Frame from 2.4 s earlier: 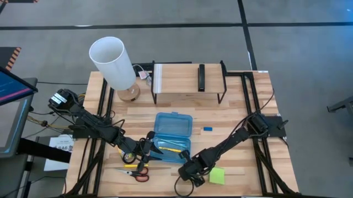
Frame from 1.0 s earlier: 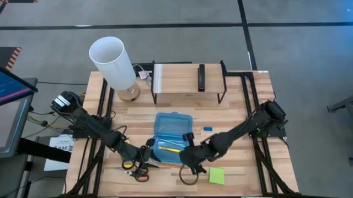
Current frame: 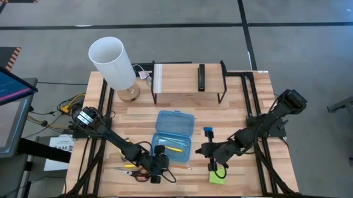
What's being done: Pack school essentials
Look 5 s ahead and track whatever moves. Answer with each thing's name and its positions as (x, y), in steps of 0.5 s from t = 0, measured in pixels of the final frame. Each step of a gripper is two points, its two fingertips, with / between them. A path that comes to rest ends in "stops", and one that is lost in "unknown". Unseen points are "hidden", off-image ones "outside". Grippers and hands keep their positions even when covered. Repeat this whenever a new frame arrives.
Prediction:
orange pencil: (176, 166) (176, 166) (176, 166) (176, 166) (176, 166) (175, 164) (175, 162) (174, 159) (171, 148) (173, 144) (172, 139)
robot's left gripper: (169, 164)/(169, 169) (170, 163)/(169, 168) (173, 160)/(172, 166) (166, 163)/(165, 168) (161, 163)/(161, 167) (160, 165)/(160, 166) (162, 167)/(162, 167) (161, 160)/(161, 160) (161, 147)/(161, 147) (162, 142)/(162, 146) (163, 139)/(163, 144)
robot's right gripper: (196, 153)/(196, 153) (195, 153)/(195, 152) (195, 152)/(195, 152) (195, 152)/(195, 152) (195, 152)/(195, 152) (195, 152)/(195, 152) (195, 152)/(195, 152) (195, 153)/(195, 152) (195, 153)/(195, 152) (195, 150)/(195, 149) (205, 137)/(205, 135)

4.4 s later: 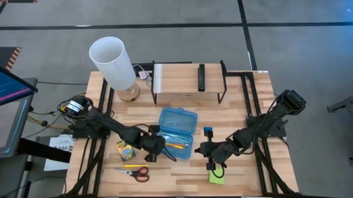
robot's left gripper: (161, 143)/(161, 145) (163, 140)/(163, 145) (157, 136)/(156, 141) stops
robot's right gripper: (195, 152)/(195, 151) (204, 139)/(204, 137) (209, 131)/(209, 129) (210, 128)/(212, 125) (208, 131)/(211, 126) (208, 132)/(211, 129) (210, 132)/(214, 129) (208, 134)/(212, 130) (208, 132)/(209, 131) (209, 129)/(209, 129) (209, 129)/(209, 129)

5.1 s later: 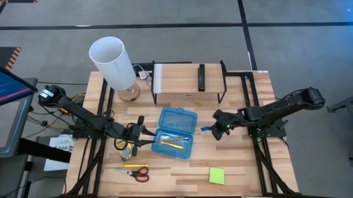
small blue eraser: (205, 129) (190, 139) (183, 141) (183, 142) (183, 142) (183, 142) (183, 142) (183, 142) (183, 142) (183, 142) hidden
red-and-black-handled scissors: (134, 174) (134, 174) (134, 174) (134, 174) (134, 174) (134, 174) (134, 174) (134, 174) (139, 174) (159, 158) (173, 146)
robot's left gripper: (157, 136)/(156, 141) (157, 136)/(156, 141) (156, 137)/(155, 142) (152, 145)/(150, 150) (146, 166)/(145, 170) (144, 170)/(143, 176) (144, 171)/(143, 177) (145, 175)/(144, 176) (149, 174)/(148, 176) (168, 159)/(168, 160) (183, 149)/(182, 150)
robot's right gripper: (209, 129)/(209, 129) (194, 139)/(194, 139) (186, 146)/(187, 143) (193, 151)/(193, 146) (196, 156)/(196, 150) (195, 154)/(195, 149) (195, 153)/(195, 148) (195, 153)/(195, 148) (195, 153)/(195, 148) (199, 148)/(199, 143) (203, 144)/(203, 139)

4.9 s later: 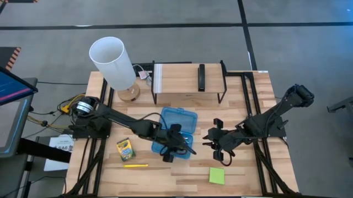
yellow highlighter: (136, 166) (136, 166) (136, 166) (136, 166) (136, 166) (136, 166) (136, 166) (135, 166) (135, 166) (140, 162) (164, 150)
robot's left gripper: (183, 148)/(182, 149) (184, 147)/(183, 150) (184, 143)/(182, 149) (168, 142)/(167, 147) (148, 142)/(148, 146) (142, 156)/(142, 160) (136, 164)/(136, 167) (130, 165)/(130, 169) (130, 165)/(130, 167) (135, 162)/(135, 162) (160, 148)/(160, 148)

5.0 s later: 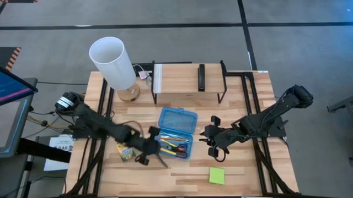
green sticky note pad: (217, 175) (217, 175) (217, 175) (217, 175) (217, 175) (217, 175) (217, 175) (213, 172) (206, 167) (200, 162) (184, 152)
robot's left gripper: (160, 148)/(160, 148) (167, 145)/(166, 148) (164, 145)/(162, 149) (160, 145)/(160, 147) (157, 141)/(156, 142) (157, 141)/(156, 143) (156, 141)/(156, 143) stops
robot's right gripper: (199, 140)/(200, 135) (200, 140)/(200, 135) (201, 146)/(202, 140) (210, 160)/(210, 154) (209, 173)/(209, 168) (215, 185)/(215, 176) (218, 189)/(217, 177) (219, 176)/(219, 167) (219, 170)/(219, 169) (209, 165)/(209, 163) (185, 151)/(184, 150)

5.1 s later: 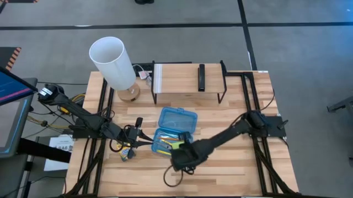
yellow crayon box: (126, 150) (126, 150) (126, 150) (126, 150) (126, 150) (126, 150) (130, 150) (137, 150) (140, 151) (143, 151) (143, 151)
robot's left gripper: (154, 141)/(153, 143) (154, 141)/(153, 142) (143, 141)/(143, 143) (129, 146)/(129, 146) (118, 155)/(118, 155) (117, 153)/(117, 153) (124, 149)/(124, 149) (132, 148)/(132, 148) (134, 153)/(134, 153) (137, 161)/(137, 161) (139, 161)/(139, 161)
robot's right gripper: (182, 150)/(182, 148) (180, 153)/(179, 145) (169, 161)/(167, 152) (150, 160)/(148, 151) (149, 156)/(147, 150) (146, 144)/(146, 143) (146, 138)/(146, 138) (148, 140)/(148, 140) (150, 149)/(149, 149) (154, 158)/(154, 158) (155, 156)/(155, 156)

